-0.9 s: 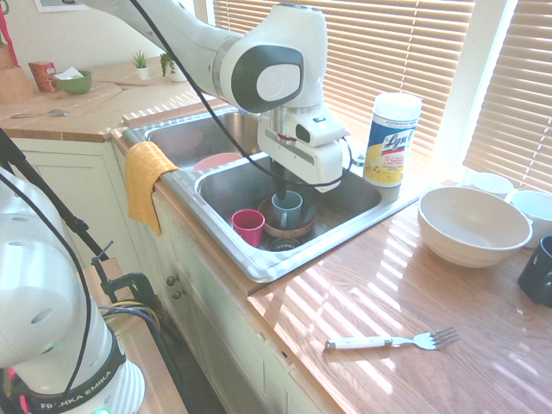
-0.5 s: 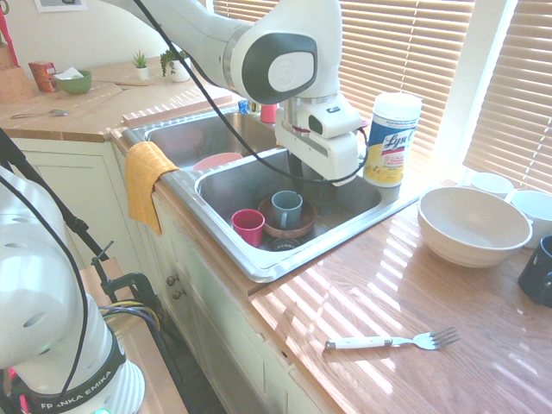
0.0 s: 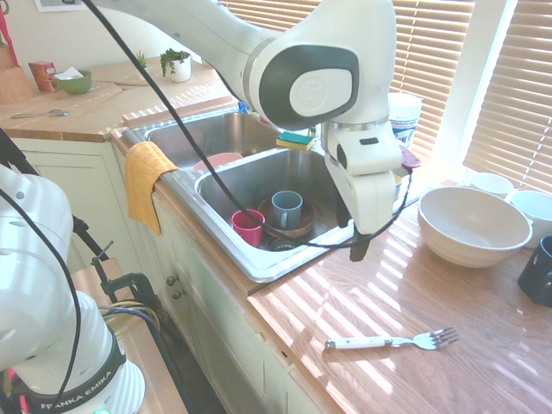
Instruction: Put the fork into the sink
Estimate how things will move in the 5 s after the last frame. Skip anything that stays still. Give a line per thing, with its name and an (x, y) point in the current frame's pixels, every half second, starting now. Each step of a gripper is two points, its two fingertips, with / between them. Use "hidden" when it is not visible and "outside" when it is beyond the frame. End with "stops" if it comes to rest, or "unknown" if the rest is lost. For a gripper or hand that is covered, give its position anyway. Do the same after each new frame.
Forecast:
white-handled fork: (392, 342) (392, 342) (392, 342) (392, 342) (392, 342) (389, 334) (421, 273) (387, 247) (343, 226) (298, 206) (296, 222)
gripper: (360, 260)/(346, 229) (364, 328)/(350, 285) (359, 362)/(343, 315) (363, 361)/(345, 315) (360, 353)/(347, 320) (357, 344)/(352, 332) (388, 294)/(388, 293) (336, 167)/(335, 166) (285, 168)/(284, 167) (285, 208)/(284, 208) (290, 229)/(290, 229)

